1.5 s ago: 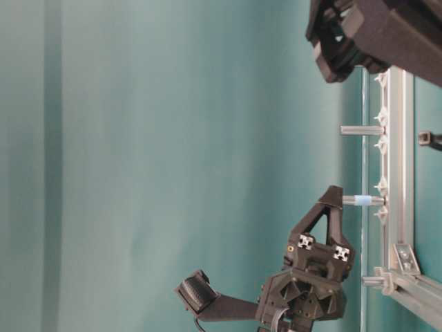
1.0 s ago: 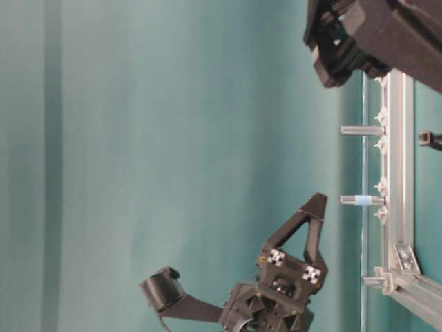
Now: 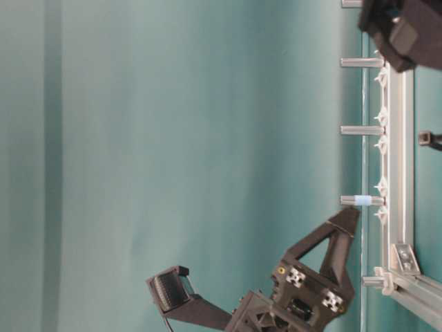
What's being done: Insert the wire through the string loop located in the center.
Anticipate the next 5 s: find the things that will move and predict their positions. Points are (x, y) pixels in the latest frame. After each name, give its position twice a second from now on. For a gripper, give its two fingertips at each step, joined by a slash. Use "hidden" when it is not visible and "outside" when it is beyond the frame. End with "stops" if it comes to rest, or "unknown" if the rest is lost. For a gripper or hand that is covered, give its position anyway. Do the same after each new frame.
left gripper: (356, 208)/(353, 207) (373, 216)/(364, 217) (390, 224)/(376, 226) (407, 232)/(387, 234) outside outside outside outside outside outside outside

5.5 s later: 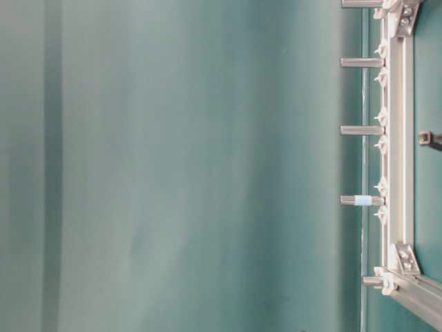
left gripper: outside outside outside outside outside outside outside outside (410, 244)/(387, 237) (435, 216)/(408, 210) outside

